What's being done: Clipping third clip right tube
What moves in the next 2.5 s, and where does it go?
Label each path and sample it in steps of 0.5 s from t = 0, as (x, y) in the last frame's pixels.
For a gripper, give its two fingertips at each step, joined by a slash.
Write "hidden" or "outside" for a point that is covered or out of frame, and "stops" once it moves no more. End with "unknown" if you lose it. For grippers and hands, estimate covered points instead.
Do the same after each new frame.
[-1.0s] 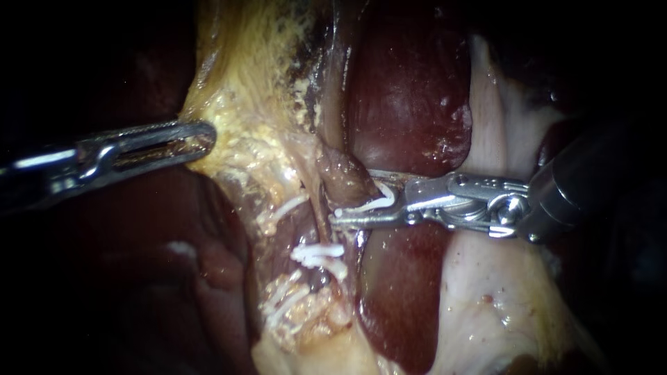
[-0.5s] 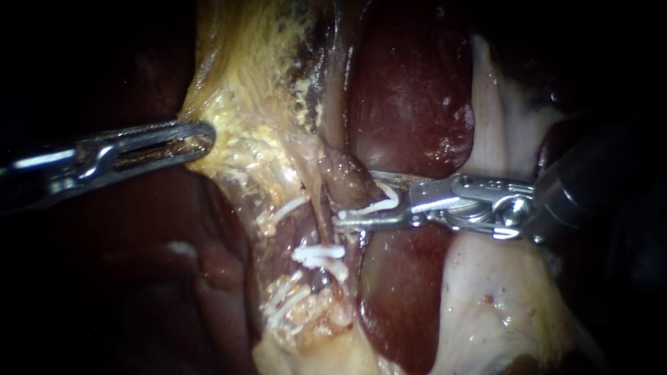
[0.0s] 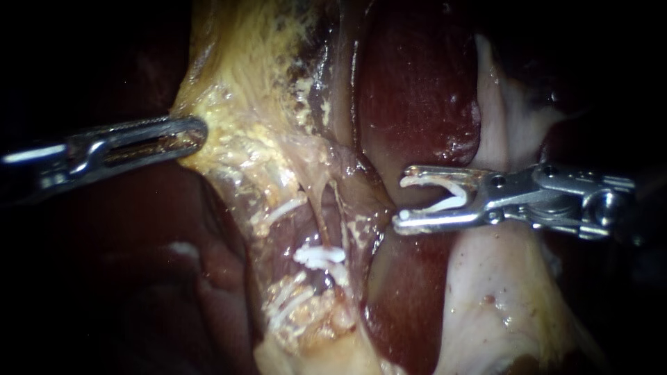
white surgical clip: (436, 197) (387, 220) (351, 230) (331, 232) (323, 234) (314, 237)
right gripper: (403, 172)/(395, 224) (357, 196)/(347, 247) (324, 209)/(315, 255) (302, 215)/(296, 255) (293, 224)/(290, 251) (285, 233)/(284, 247)

